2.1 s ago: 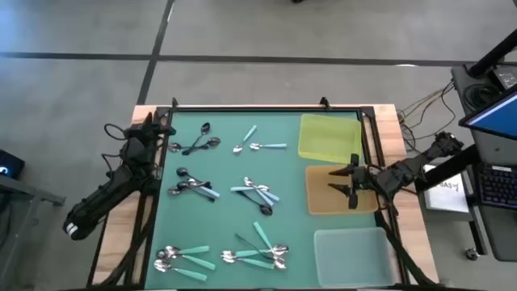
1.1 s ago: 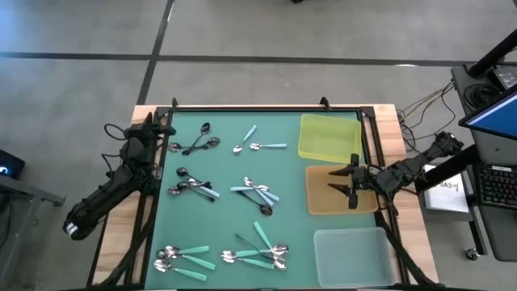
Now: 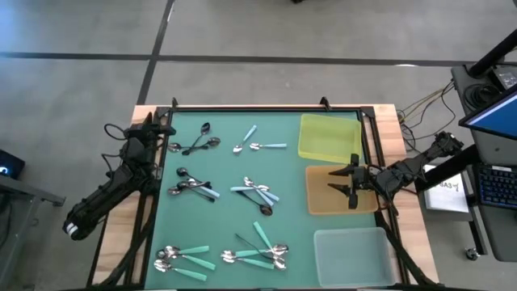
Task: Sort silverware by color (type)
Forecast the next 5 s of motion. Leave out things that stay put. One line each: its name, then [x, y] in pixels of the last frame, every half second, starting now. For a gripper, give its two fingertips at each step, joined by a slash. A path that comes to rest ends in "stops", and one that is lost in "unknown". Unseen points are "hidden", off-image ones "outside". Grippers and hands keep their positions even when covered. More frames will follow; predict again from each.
robot's right gripper: [326, 186]/[327, 176] [326, 183]/[327, 175] [323, 181]/[325, 176] [318, 176]/[321, 173] [308, 168]/[312, 164] [288, 176]/[293, 173] [268, 189]/[274, 185] [266, 198]/[272, 191] [270, 200]/[276, 193] stops

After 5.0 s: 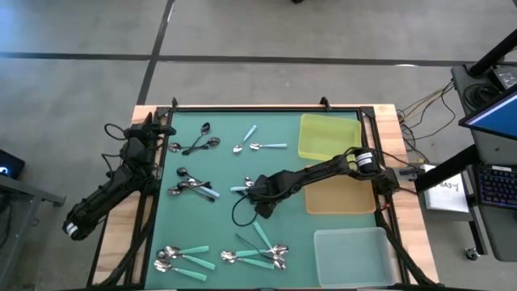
blue-handled spoon: [259, 192] [258, 190] [258, 181] [273, 180] [299, 175] [327, 170] [331, 169] [330, 176] [328, 184] stops
blue-handled spoon: [250, 188] [250, 187] [244, 186] [239, 187] stops
blue-handled spoon: [263, 190] hidden [250, 194] stops
robot's left gripper: [153, 113]/[156, 112] [153, 113]/[156, 112] [153, 113]/[156, 112] [153, 113]/[156, 112] [153, 113]/[156, 112] [153, 113]/[156, 112] [154, 112]/[158, 112] [157, 113]/[160, 112] [167, 114]/[169, 113] [203, 144]/[203, 144] [209, 153]/[210, 153]
robot's right gripper: [270, 198]/[275, 192] [271, 195]/[272, 194] [274, 180]/[275, 179] [294, 180]/[295, 178] [323, 174]/[325, 172] [340, 181]/[342, 180] [339, 183]/[341, 182] [337, 180]/[342, 177] [336, 181]/[342, 177] [323, 181]/[329, 177] [320, 181]/[325, 178]

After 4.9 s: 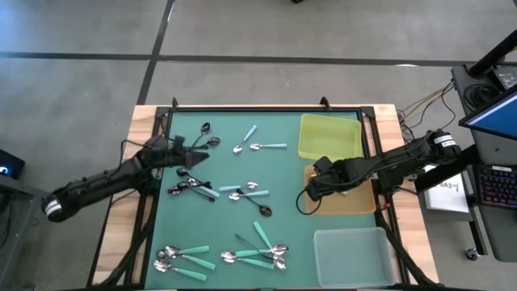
blue-handled spoon: [245, 140] [245, 140] [245, 140] [245, 140] [245, 140] [245, 140] [245, 140] [258, 140] [274, 141] [287, 132] [291, 138]
robot's left gripper: [208, 155]/[209, 156] [209, 127]/[211, 129] [234, 124]/[237, 125] [247, 134]/[250, 136] [243, 136]/[247, 138] [239, 138]/[245, 142] [239, 147]/[243, 150] [246, 144]/[246, 144] [273, 143]/[273, 143] [284, 138]/[284, 138] [286, 144]/[286, 144]
robot's right gripper: [320, 181]/[325, 178] [320, 176]/[324, 171] [322, 160]/[326, 156] [325, 155]/[329, 150] [324, 155]/[329, 150] [324, 156]/[329, 152] [320, 149]/[324, 144] [317, 144]/[322, 139] [312, 144]/[317, 141] [298, 132]/[302, 132] [293, 130]/[297, 130]

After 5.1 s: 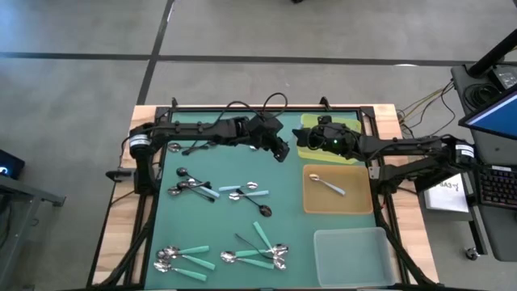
blue-handled spoon: [292, 139] [292, 140] [305, 156] [334, 175] [337, 193] [338, 200] stops
blue-handled spoon: [204, 188] [204, 188] [204, 188] [204, 188] [204, 188] [204, 188] [204, 186] [206, 176] stops
robot's left gripper: [287, 145]/[287, 145] [287, 145]/[287, 145] [282, 154]/[284, 157] [261, 163]/[262, 167] [215, 173]/[216, 178] [199, 184]/[200, 188] [196, 186]/[199, 189] [200, 185]/[200, 185] [197, 186]/[197, 186] [194, 185]/[197, 189] [198, 185]/[199, 185]
robot's right gripper: [292, 130]/[296, 130] [292, 131]/[293, 131] [301, 144]/[302, 143] [333, 165]/[334, 164] [333, 177]/[336, 174] [329, 170]/[332, 166] [318, 152]/[321, 148] [316, 143]/[319, 140] stops

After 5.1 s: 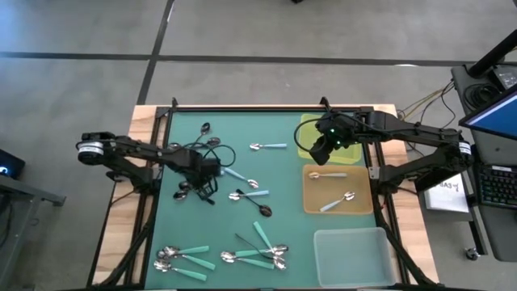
black spoon: [192, 188] [212, 168] [234, 150] [256, 135] [270, 135] [271, 136] [271, 136] hidden hidden hidden [326, 142]
robot's left gripper: [201, 183]/[201, 183] [217, 160]/[217, 160] [240, 133]/[240, 133] [254, 123]/[254, 123] [272, 126]/[272, 126] [272, 126]/[272, 126] [272, 127]/[272, 127] [268, 126]/[270, 127] [265, 127]/[266, 128] [255, 125]/[257, 127] [221, 165]/[222, 166]
robot's right gripper: [315, 145]/[318, 141] [314, 145]/[317, 141] [300, 137]/[303, 134] [280, 137]/[282, 134] [275, 138]/[279, 134] [267, 140]/[271, 136] [269, 136]/[269, 136] [297, 123]/[297, 123] [323, 124]/[323, 124] [336, 137]/[336, 137] [331, 137]/[334, 133]

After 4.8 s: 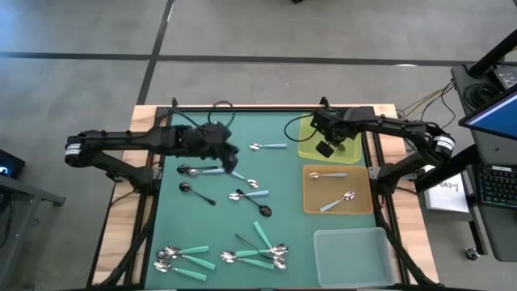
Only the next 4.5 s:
black spoon: [196, 193] [196, 193] [196, 193] [196, 193] [196, 193] [197, 194] [195, 200] [217, 190] [242, 178] [256, 154]
robot's left gripper: [236, 150]/[238, 151] [211, 176]/[211, 178] [210, 191]/[210, 193] [206, 195]/[206, 197] [205, 196]/[205, 198] [203, 197]/[203, 202] [205, 199]/[205, 200] [219, 194]/[219, 194] [247, 172]/[247, 172] [259, 147]/[259, 147]
robot's right gripper: [333, 137]/[335, 135] [328, 134]/[333, 129] [327, 134]/[332, 128] [326, 133]/[331, 128] [326, 133]/[331, 128] [325, 133]/[330, 127] [325, 132]/[330, 127] [319, 132]/[325, 127] [288, 142]/[292, 138] [270, 142]/[273, 139]

